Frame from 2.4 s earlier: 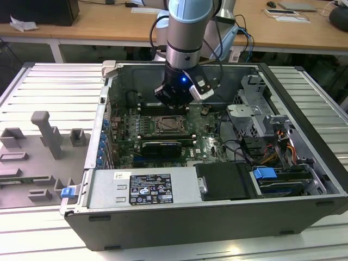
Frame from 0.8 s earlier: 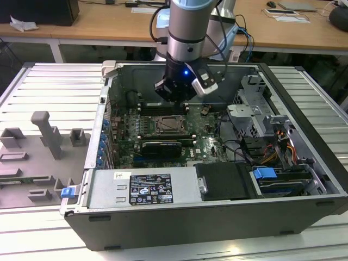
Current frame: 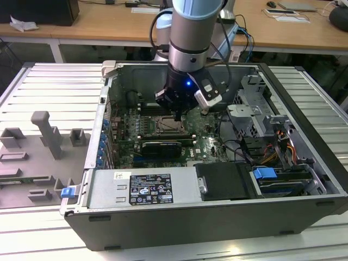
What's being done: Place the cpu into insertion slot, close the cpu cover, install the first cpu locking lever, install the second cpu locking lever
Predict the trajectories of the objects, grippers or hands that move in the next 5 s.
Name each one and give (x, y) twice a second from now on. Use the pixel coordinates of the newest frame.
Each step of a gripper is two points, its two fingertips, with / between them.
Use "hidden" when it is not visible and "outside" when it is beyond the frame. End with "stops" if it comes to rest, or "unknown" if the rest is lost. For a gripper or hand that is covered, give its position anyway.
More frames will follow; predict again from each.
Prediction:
gripper: (177, 120)/(177, 120) (178, 124)/(177, 124) (174, 126)/(174, 126) (167, 128)/(167, 128) (162, 131)/(161, 131) (161, 133)/(160, 133) (160, 132)/(160, 132) (159, 133)/(159, 133) (158, 133)/(158, 134) stops

